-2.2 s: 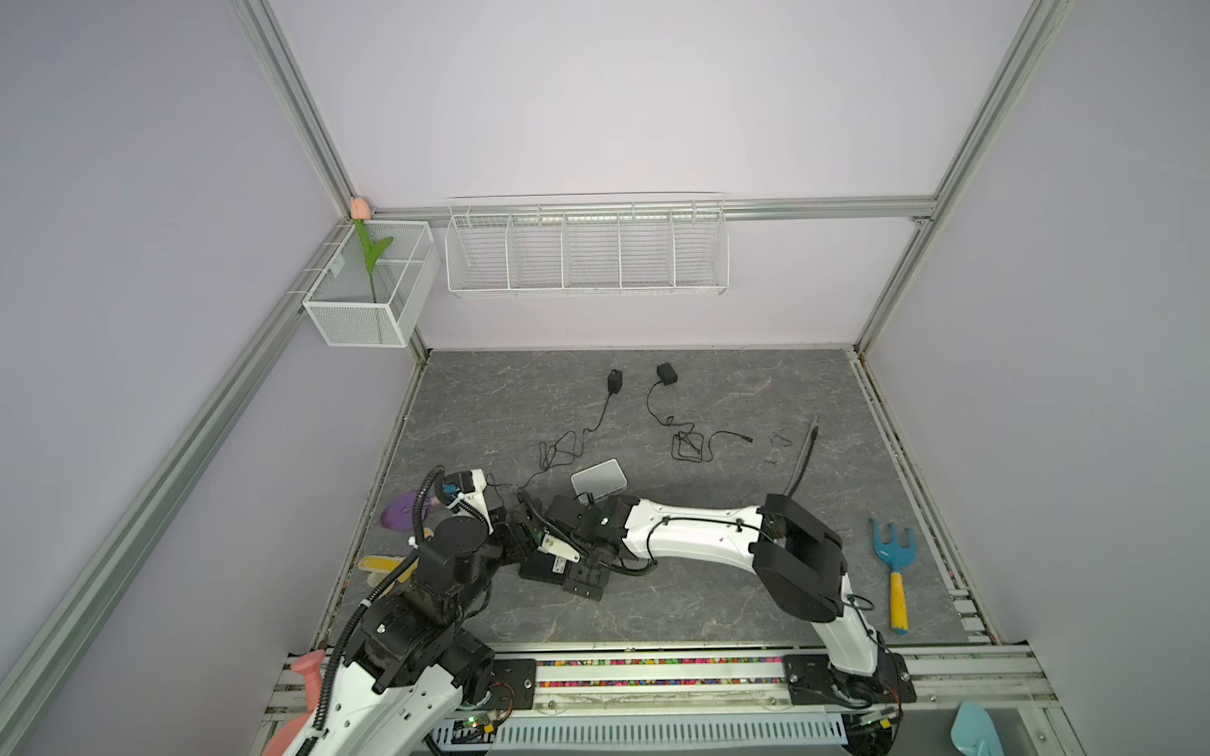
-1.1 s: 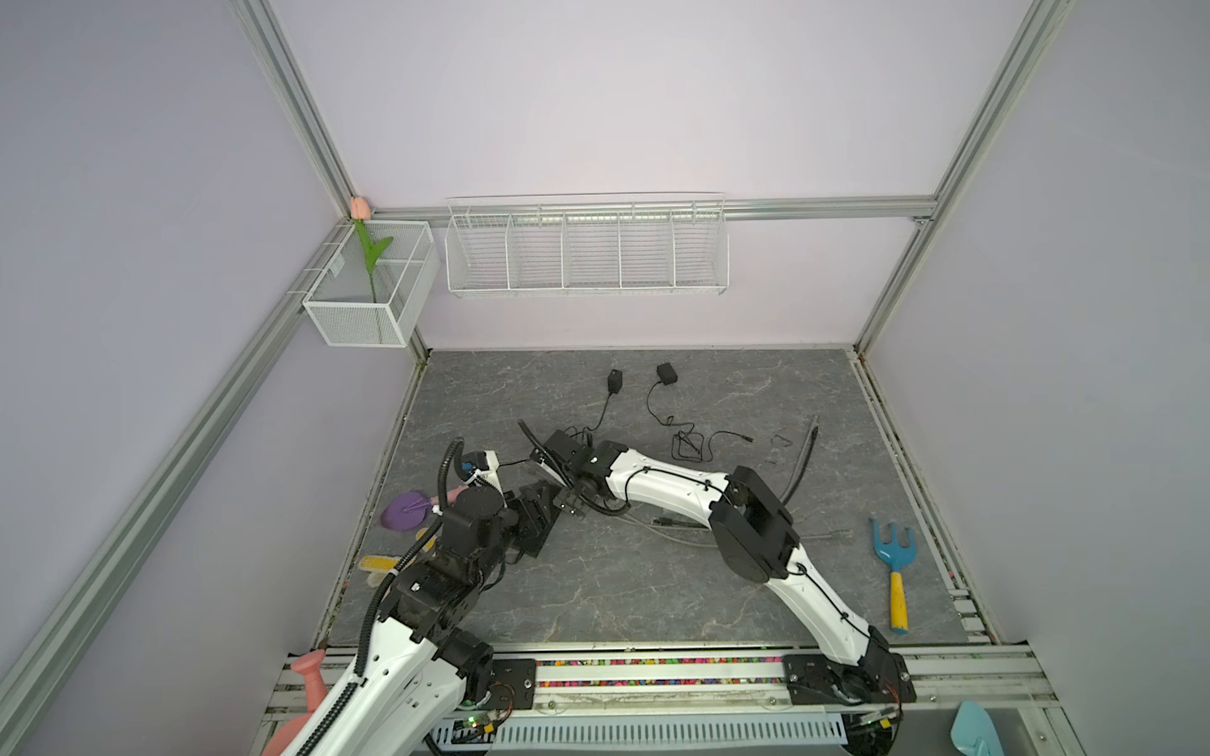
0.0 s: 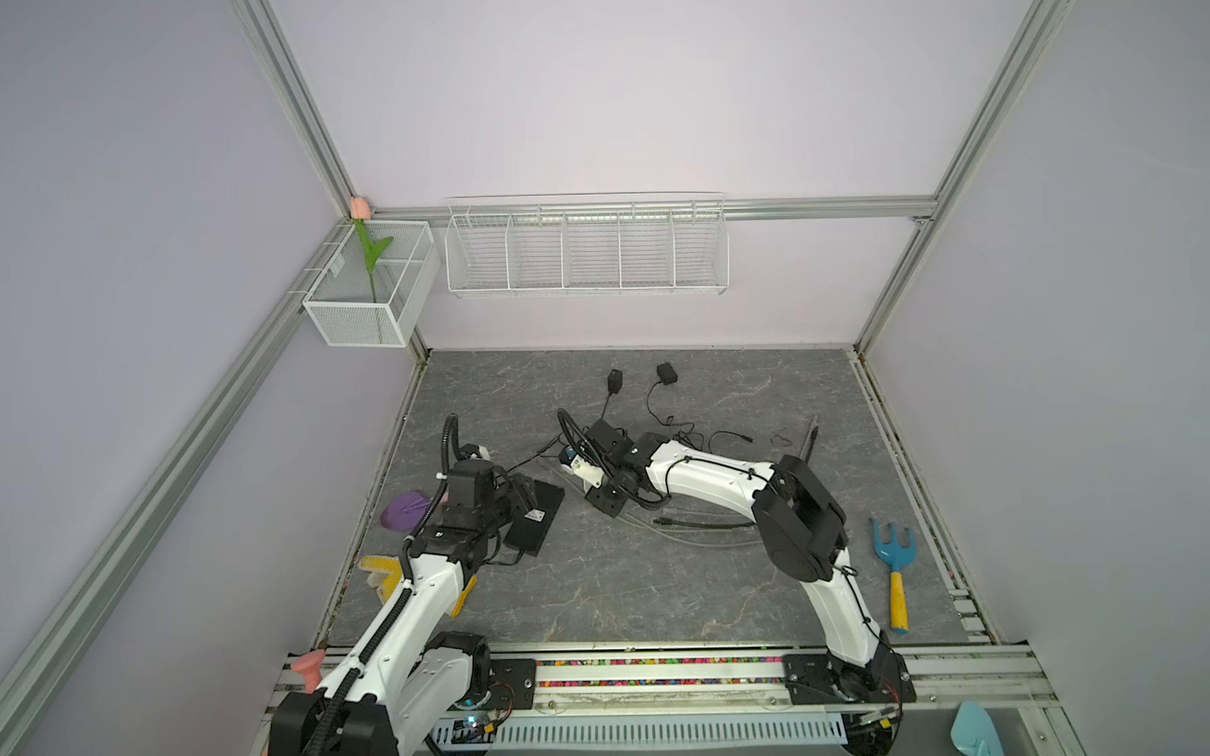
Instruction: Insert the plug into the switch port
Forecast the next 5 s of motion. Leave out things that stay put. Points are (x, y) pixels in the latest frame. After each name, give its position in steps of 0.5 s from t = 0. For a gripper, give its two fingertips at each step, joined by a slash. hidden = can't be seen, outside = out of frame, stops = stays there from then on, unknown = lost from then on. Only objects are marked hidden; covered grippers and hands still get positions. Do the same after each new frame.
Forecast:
robot's left gripper: (501, 497)/(530, 482) (492, 494)/(522, 479) (493, 499)/(522, 484) (493, 496)/(522, 481) (493, 499)/(522, 484) (494, 499)/(522, 484) (494, 500)/(522, 486) (522, 485)/(543, 475) (566, 488)/(583, 480) (573, 486)/(591, 478) (590, 477)/(596, 474)
robot's right gripper: (595, 505)/(605, 488) (581, 500)/(589, 487) (595, 482)/(604, 469) (619, 471)/(627, 460) (593, 493)/(606, 474) (582, 502)/(594, 484) (586, 492)/(588, 490) (629, 468)/(631, 466) (638, 510)/(640, 507) (628, 519)/(630, 517) (631, 530)/(632, 527)

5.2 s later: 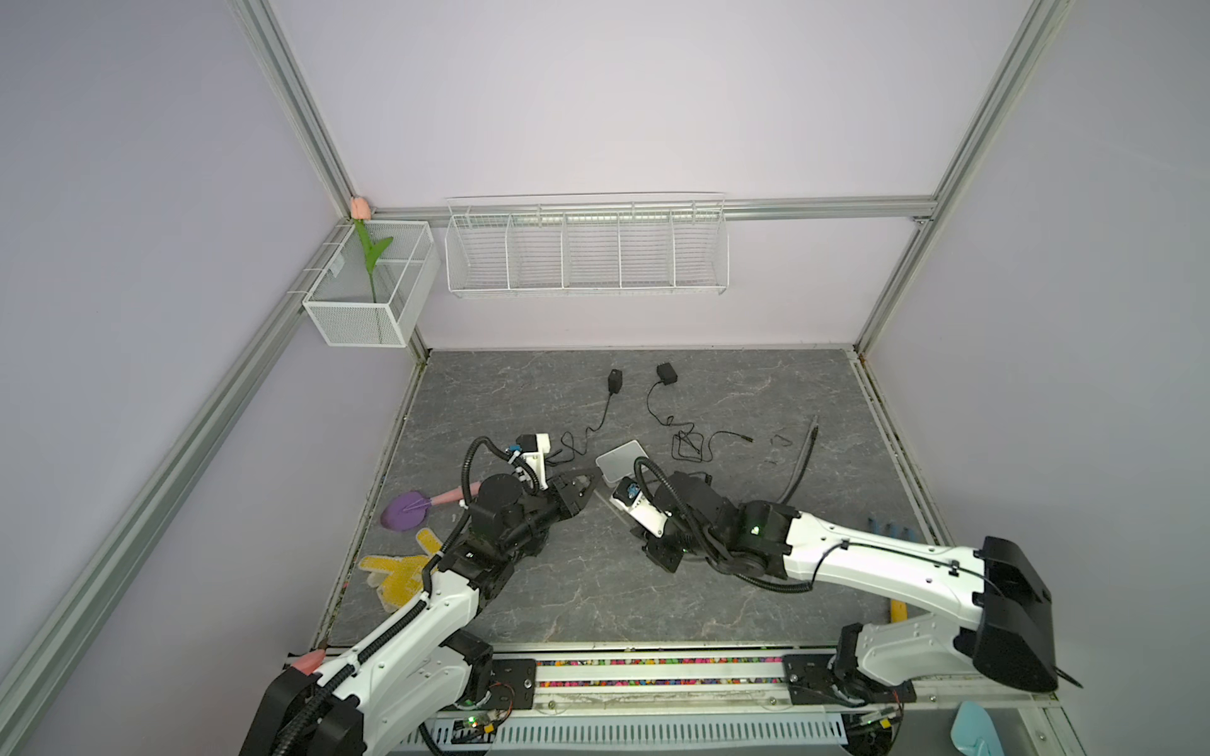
grey ethernet cable with plug: (711, 542) (715, 542) (718, 544) (718, 543) (718, 541) (723, 541) (728, 542) (735, 547) (743, 548) stops
robot's left gripper: (596, 472)/(599, 471) (611, 469)/(613, 469) (618, 466)/(623, 468) (576, 461)/(595, 466) (597, 456)/(612, 459) (616, 460)/(627, 463) (623, 467)/(625, 467) (628, 482)/(629, 483) (634, 508)/(634, 511) (645, 516)/(645, 519) (646, 516)/(646, 519)
robot's right gripper: (633, 532)/(638, 523) (631, 521)/(651, 483) (620, 507)/(621, 505) (661, 482)/(663, 479) (664, 490)/(666, 488) (657, 499)/(659, 496) (647, 517)/(664, 487) (668, 537)/(675, 496) (664, 545)/(655, 523) (659, 547)/(653, 536) (656, 547)/(654, 545)

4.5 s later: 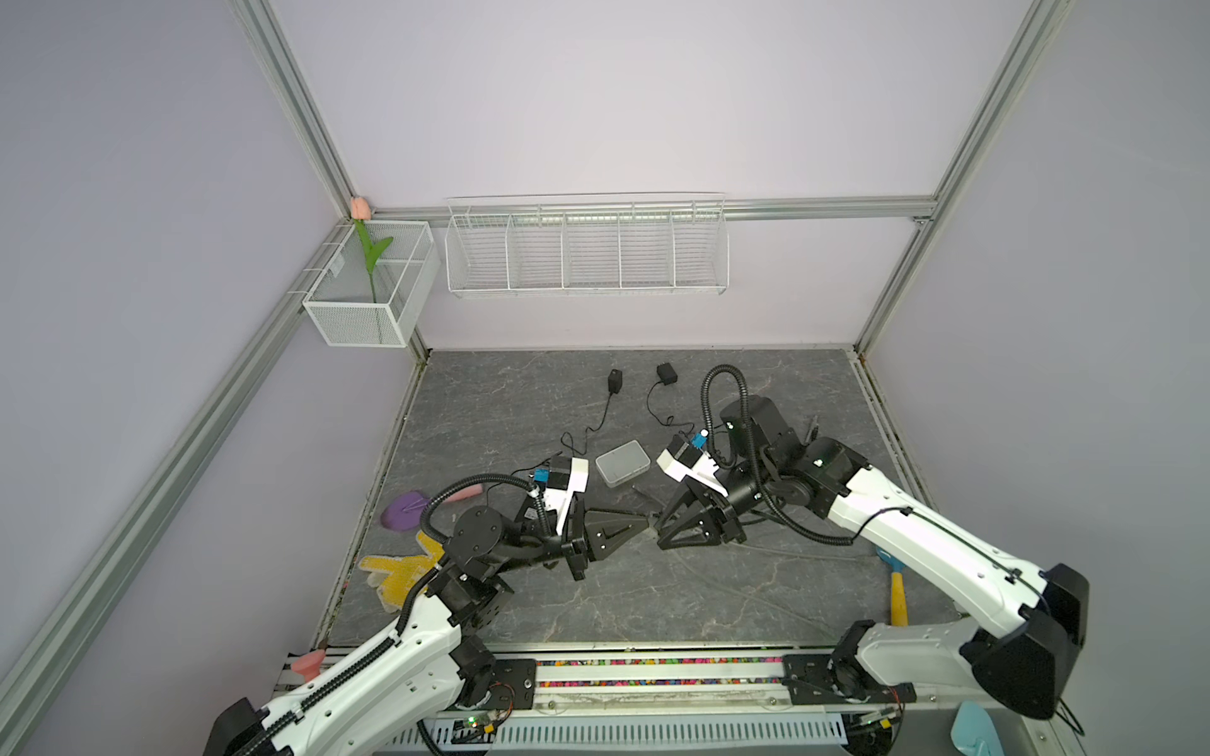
robot's left gripper: (645, 516)/(645, 519) (646, 516)/(646, 519) (644, 513)/(645, 516) (611, 469)/(633, 489) (623, 479)/(644, 488) (633, 478)/(643, 483) (640, 485)/(642, 486) (641, 500)/(642, 503) (639, 506)/(641, 509) (601, 479)/(627, 502) (518, 478)/(557, 473)
robot's right gripper: (659, 547)/(653, 536) (656, 547)/(654, 545) (656, 542)/(655, 539) (656, 514)/(656, 511) (660, 500)/(662, 498) (658, 500)/(660, 497) (651, 526)/(666, 487) (668, 531)/(672, 504) (655, 530)/(655, 527) (662, 483)/(663, 481) (649, 445)/(649, 442)

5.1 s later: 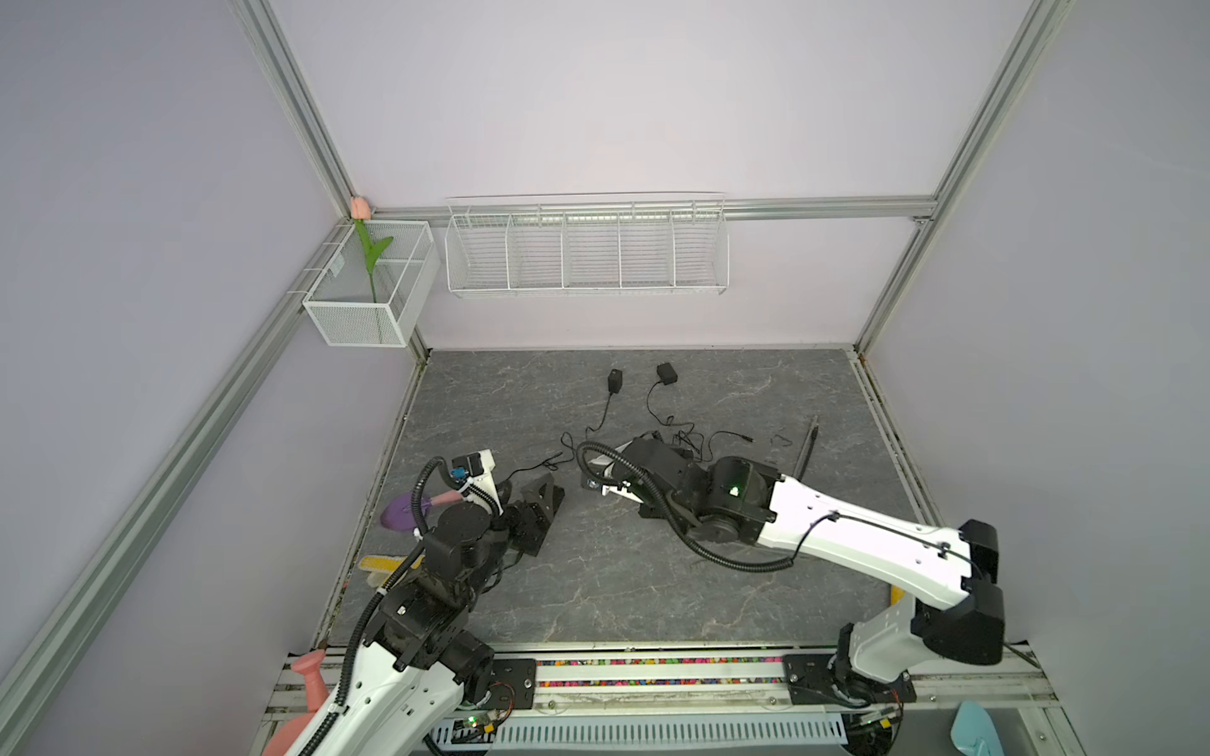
grey ethernet cable with plug: (722, 535) (749, 588) (747, 546) (723, 560) stops
robot's left gripper: (511, 484)/(550, 477) (498, 508)/(532, 493) (496, 507)/(529, 491) (494, 512)/(527, 496) (504, 519)/(535, 502) (512, 523)/(542, 507) (528, 514)/(552, 502) (517, 509)/(546, 495) (519, 525)/(543, 512) (532, 527)/(553, 516) (529, 529)/(550, 518)
robot's right gripper: (648, 462)/(648, 459) (641, 513)/(642, 511) (654, 404)/(654, 401) (620, 511)/(620, 508) (611, 529)/(611, 527) (591, 537)/(592, 535) (581, 546)/(582, 544) (584, 546)/(584, 544) stops

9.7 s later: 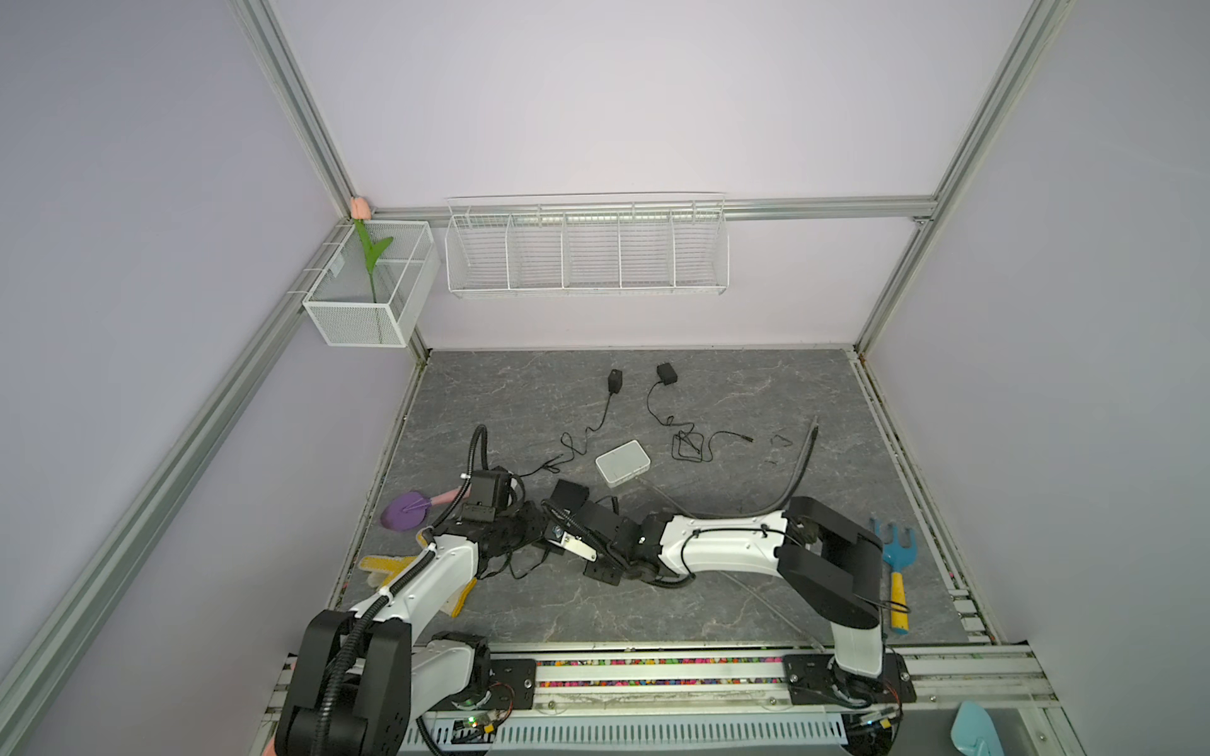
grey ethernet cable with plug: (722, 575) (722, 576) (722, 576) (722, 576) (722, 576) (722, 576) (719, 574) (707, 565) (696, 556) stops
robot's left gripper: (535, 528)/(547, 521) (535, 530)/(547, 524) (533, 528)/(545, 522) (532, 532)/(545, 526) (534, 534)/(547, 528) (533, 530)/(548, 524) (528, 529)/(543, 523) (515, 519)/(534, 510) (517, 510)/(536, 501) stops
robot's right gripper: (588, 551)/(588, 549) (587, 553)/(588, 551) (584, 554)/(585, 552) (585, 549)/(586, 547) (582, 553)/(583, 551) (578, 551)/(579, 549) (575, 553)/(577, 548) (581, 546)/(590, 523) (677, 552)/(696, 537) (720, 594)/(743, 585) (724, 592)/(747, 585)

